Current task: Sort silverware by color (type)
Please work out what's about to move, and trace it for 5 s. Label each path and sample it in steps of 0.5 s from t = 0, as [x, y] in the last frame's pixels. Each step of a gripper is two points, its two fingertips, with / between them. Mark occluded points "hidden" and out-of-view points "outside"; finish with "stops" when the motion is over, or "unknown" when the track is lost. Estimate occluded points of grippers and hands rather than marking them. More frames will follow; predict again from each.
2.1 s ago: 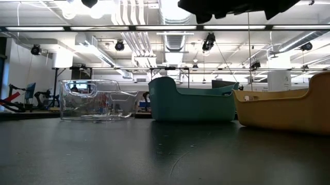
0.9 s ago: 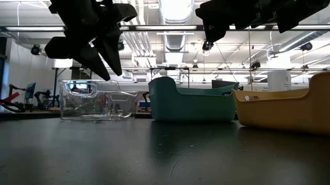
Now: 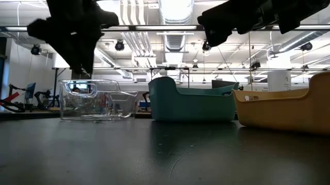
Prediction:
metal spoon with teal handle: hidden hidden hidden hidden hidden hidden [4, 116] [32, 88] [65, 49] [92, 34] [115, 33]
left gripper: [80, 74]/[90, 73] [36, 81]/[46, 83] outside outside outside outside outside [47, 87]/[53, 86] [97, 29]/[102, 28] outside outside
right gripper: [197, 22]/[198, 17] [190, 3]/[190, 1] [192, 8]/[192, 4] [193, 9]/[193, 5] [193, 9]/[193, 5] [190, 10]/[191, 6] [187, 11]/[188, 7] [184, 16]/[184, 12] [184, 16]/[184, 12] outside outside

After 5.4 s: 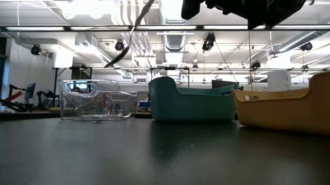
metal spoon with teal handle: [132, 32] [144, 32] [149, 34] [153, 34] [152, 24] hidden hidden hidden hidden hidden hidden

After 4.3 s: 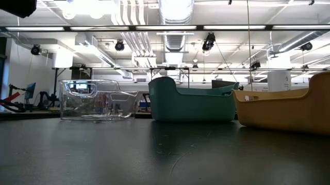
metal spoon with teal handle: hidden hidden hidden [118, 3] [112, 14] [107, 32] [106, 60] [105, 79] [103, 89] [102, 96] [101, 98]
left gripper: outside outside outside [122, 12]/[125, 10] [116, 20]/[120, 17] [111, 33]/[114, 31] [110, 62]/[113, 60] [109, 81]/[113, 79] [109, 90]/[112, 88] [109, 96]/[112, 95] [108, 99]/[111, 98]
right gripper: outside outside outside outside outside outside [186, 9]/[186, 6] [187, 15]/[186, 12] [188, 16]/[187, 13] stops

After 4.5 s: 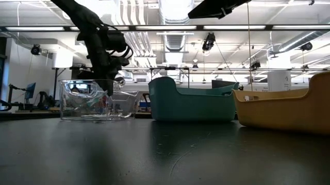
metal spoon with teal handle: [102, 96] [101, 98] [101, 101] [100, 104] [100, 105] [100, 114] stops
left gripper: [109, 96]/[112, 95] [108, 99]/[111, 98] [106, 103]/[109, 101] [104, 106]/[108, 105] [104, 107]/[107, 106] [103, 107]/[108, 106] [105, 104]/[110, 102] [109, 86]/[113, 84] [107, 45]/[110, 43] [91, 22]/[93, 18] [81, 17]/[82, 14]
right gripper: [189, 18]/[188, 14] [189, 18]/[188, 15] [190, 18]/[188, 15] [190, 18]/[188, 15] [190, 21]/[189, 17] [191, 21]/[189, 17] [191, 21]/[189, 17] [191, 20]/[189, 17] [195, 21]/[193, 17] [211, 24]/[209, 21] [231, 10]/[230, 6]

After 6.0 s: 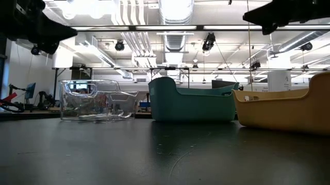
left gripper: [76, 35]/[77, 32] [79, 40]/[80, 37] [81, 46]/[82, 43] [82, 51]/[83, 48] [82, 52]/[83, 49] stops
right gripper: [243, 20]/[243, 17] [255, 29]/[255, 26] [259, 40]/[258, 38] [257, 50]/[256, 48] stops

